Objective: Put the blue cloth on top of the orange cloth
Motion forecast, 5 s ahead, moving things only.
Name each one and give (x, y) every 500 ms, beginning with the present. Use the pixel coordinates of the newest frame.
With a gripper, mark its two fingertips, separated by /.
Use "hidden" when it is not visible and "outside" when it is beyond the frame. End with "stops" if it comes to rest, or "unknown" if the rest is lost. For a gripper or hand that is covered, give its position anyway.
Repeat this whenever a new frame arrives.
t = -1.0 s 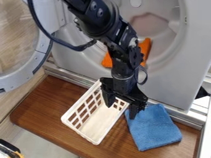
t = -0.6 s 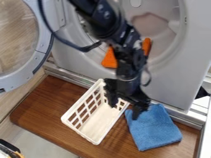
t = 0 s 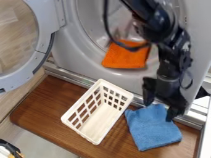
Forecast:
blue cloth: (152, 127) (152, 127) (152, 127) (152, 127) (156, 128) (167, 129) (173, 117) (164, 96) (140, 64) (125, 43) (123, 38)
black robot gripper: (147, 106)/(168, 121) (153, 124)/(174, 141) (162, 132)/(183, 151) (166, 136)/(179, 147) (174, 136)/(179, 140) (186, 127)/(191, 132) (183, 106)/(188, 110) (167, 79)/(172, 82) (141, 45)/(147, 48) (125, 26)/(130, 29) (122, 22)/(127, 25)

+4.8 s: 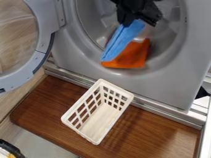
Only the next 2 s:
blue cloth: (122, 40) (125, 37) (128, 44) (131, 50) (135, 57)
black robot gripper: (121, 23)/(126, 26) (123, 22)/(130, 26) (126, 28)/(138, 37) (128, 35)/(145, 47) (130, 42)/(153, 58)

